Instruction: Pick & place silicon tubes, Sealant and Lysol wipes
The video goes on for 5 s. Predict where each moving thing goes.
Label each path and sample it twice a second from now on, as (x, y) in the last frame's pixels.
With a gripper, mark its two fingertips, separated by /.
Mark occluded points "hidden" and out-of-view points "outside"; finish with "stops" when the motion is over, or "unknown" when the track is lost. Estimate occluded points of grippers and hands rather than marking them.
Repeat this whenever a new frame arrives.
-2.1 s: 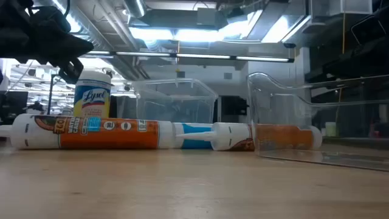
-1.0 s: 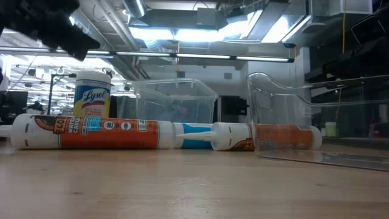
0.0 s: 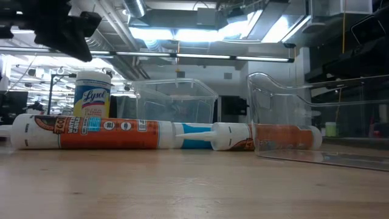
robot's left gripper: (90, 61)/(87, 62) (101, 72)/(86, 77) (109, 72)/(92, 80) (113, 88)/(101, 97) (109, 105)/(94, 112) (111, 114)/(96, 122) (105, 126)/(91, 135) (102, 134)/(89, 140) (99, 135)/(91, 139) (98, 134)/(90, 139) (104, 125)/(95, 130)

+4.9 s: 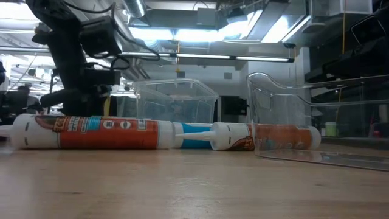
blue and white silicone tube: hidden (109, 106) (120, 79) (136, 46) (152, 13) (160, 5) (166, 4) (173, 3) (174, 5) (176, 7) (178, 4)
robot's left gripper: (102, 128)/(93, 134) (110, 109)/(103, 112) (125, 84)/(121, 83) (154, 51)/(154, 45) (169, 9)/outside outside (169, 10)/outside (176, 14)/outside (180, 18)/(183, 1) stops
robot's right gripper: (337, 69)/(332, 71) (337, 69)/(333, 71) (337, 69)/(332, 71) (337, 70)/(333, 71) (337, 69)/(333, 71) (337, 69)/(333, 71) (320, 71)/(317, 72) (313, 62)/(311, 65) (310, 58)/(310, 62) (307, 19)/(305, 23) outside/(286, 4)

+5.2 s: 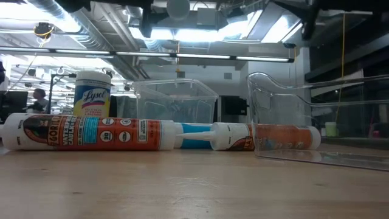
blue and white silicone tube: (179, 2) (191, 3) (200, 1) (199, 1) (203, 2) (204, 3) (207, 4) (238, 12) (300, 30) (341, 50) (350, 60)
robot's left gripper: (184, 9)/outside (201, 9)/outside (211, 3)/outside (213, 3)/outside (212, 5)/outside (212, 7)/outside (209, 7)/outside (208, 11)/outside (206, 18)/outside stops
robot's right gripper: outside/(273, 0) outside/(236, 6) outside/(217, 5) outside/(204, 5) outside outside outside/(212, 4) outside/(228, 10) (284, 6)/(280, 30) (311, 29)/(305, 51) (330, 42)/(321, 64)

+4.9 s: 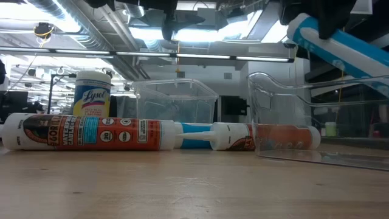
blue and white silicone tube: (349, 56) (353, 77) (349, 93) (345, 109) (345, 113) (359, 139) stops
clear plastic bin with curved rim: (324, 122) (326, 122) (330, 121) (334, 121) stops
robot's left gripper: (206, 19)/outside (206, 24)/outside (206, 24)/outside (205, 29)/(215, 4) (205, 29)/(215, 4) (205, 29)/(215, 4) (204, 31)/(214, 7) (206, 39)/(214, 13) (155, 64)/(161, 48) (103, 79)/(107, 67) (97, 103)/(91, 102)
robot's right gripper: (327, 38)/(319, 61) (329, 68)/(322, 85) (320, 99)/(316, 109) (322, 112)/(317, 119) (319, 114)/(315, 121) (321, 112)/(315, 121) (314, 83)/(309, 98) (287, 35)/(285, 55) (290, 28)/(288, 49) (289, 31)/(287, 51) (290, 32)/(288, 52)

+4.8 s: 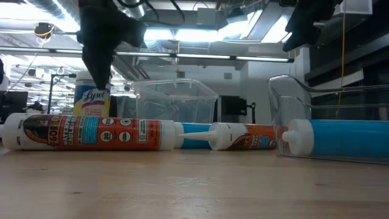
blue and white silicone tube: hidden hidden hidden hidden hidden (132, 58) (161, 27) (174, 14) (191, 7) (205, 6) (208, 5)
orange Gorilla sealant tube: (86, 133) (87, 134) (87, 135) (90, 137) (101, 141) (112, 145) (139, 152) (170, 152) (182, 142) (185, 137) (185, 137)
robot's left gripper: (101, 91)/(103, 85) (88, 123)/(74, 131) (76, 141)/(65, 151) (77, 138)/(72, 144) (106, 106)/(108, 104) (134, 71)/(141, 62) (168, 40)/(176, 26) (183, 24)/(191, 7) outside outside outside
robot's right gripper: (290, 32)/(288, 52) (290, 33)/(288, 52) (291, 33)/(289, 52) (290, 34)/(289, 53) (290, 33)/(288, 52) (289, 31)/(287, 51) (286, 22)/(283, 45) (278, 2)/(274, 31) outside outside outside

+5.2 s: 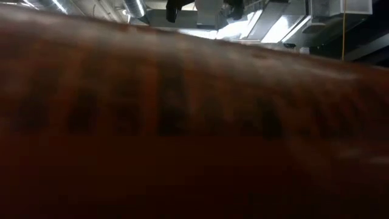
blue and white silicone tube: (208, 5) (211, 5) (213, 6) (220, 7) (246, 11) (266, 13) (275, 11) hidden hidden hidden (340, 41)
robot's left gripper: outside outside outside outside outside outside outside outside outside (76, 12)/(76, 11) (99, 23)/(99, 22)
robot's right gripper: outside outside outside outside outside/(224, 11) outside/(236, 10) outside/(246, 9) outside outside/(322, 14) (343, 25)/(337, 45) (344, 49)/(335, 65)

